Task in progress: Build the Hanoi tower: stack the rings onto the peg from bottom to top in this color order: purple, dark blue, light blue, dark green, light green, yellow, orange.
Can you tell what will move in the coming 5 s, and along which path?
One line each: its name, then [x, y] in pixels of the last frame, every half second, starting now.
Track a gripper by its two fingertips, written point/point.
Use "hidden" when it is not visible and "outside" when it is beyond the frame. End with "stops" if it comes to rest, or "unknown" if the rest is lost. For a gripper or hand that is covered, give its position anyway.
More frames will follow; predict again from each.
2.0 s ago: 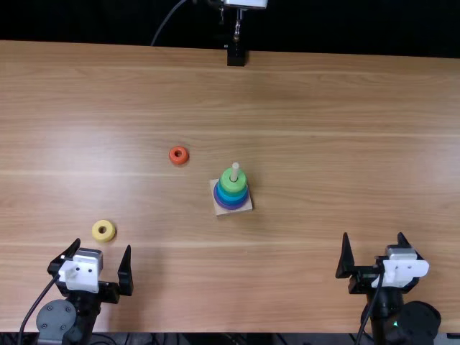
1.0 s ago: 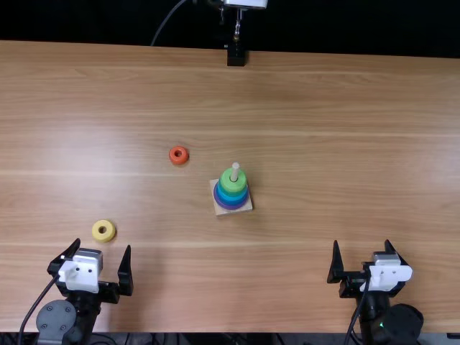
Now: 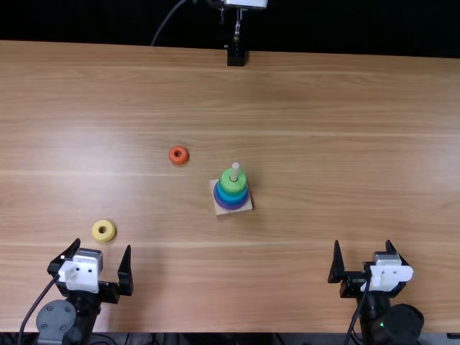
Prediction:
robot's left gripper: [83, 241]/[130, 247] [75, 237]/[123, 242] [48, 197]/[105, 200] [55, 224]/[102, 217] [72, 224]/[117, 222] [80, 225]/[124, 224] [84, 232]/[127, 234] [87, 231]/[125, 233] [95, 231]/[118, 232] [99, 213]/[122, 215] [133, 185]/[157, 191]

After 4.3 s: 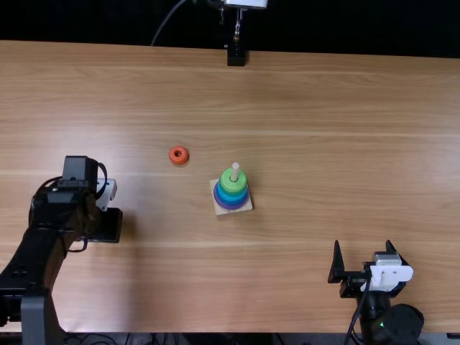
robot's left gripper: [94, 231]/[117, 232] [110, 198]/[134, 203] [158, 174]/[183, 181] [197, 160]/[222, 167] [218, 158]/[243, 166] [224, 161]/[248, 169] [225, 162]/[249, 170] [226, 166]/[254, 176] [219, 161]/[258, 172] [174, 101]/[223, 107] [144, 121]/[191, 125]

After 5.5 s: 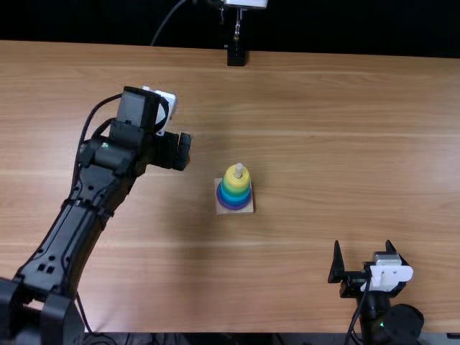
robot's left gripper: [140, 132]/[184, 144] [152, 131]/[191, 145] [153, 145]/[191, 159] [156, 143]/[192, 157] [156, 148]/[192, 162] [167, 152]/[185, 160] [169, 140]/[187, 147] [166, 138]/[186, 146] [201, 139]/[221, 150] [220, 155]/[239, 167] [223, 157]/[243, 170]

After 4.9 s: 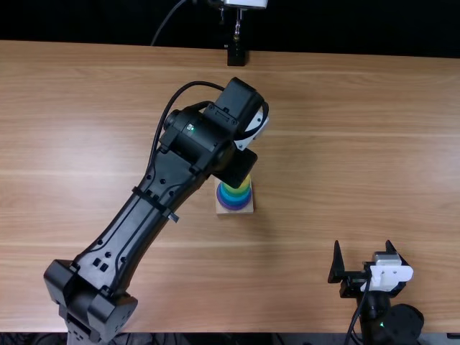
robot's left gripper: [222, 157]/[242, 169] [225, 160]/[244, 172] [227, 162]/[246, 173] [229, 166]/[248, 178] [222, 162]/[253, 182] [183, 101]/[230, 121] [71, 151]/[126, 157] [72, 226]/[121, 229] [73, 239]/[121, 241] [70, 242]/[118, 243] [70, 243]/[118, 245]

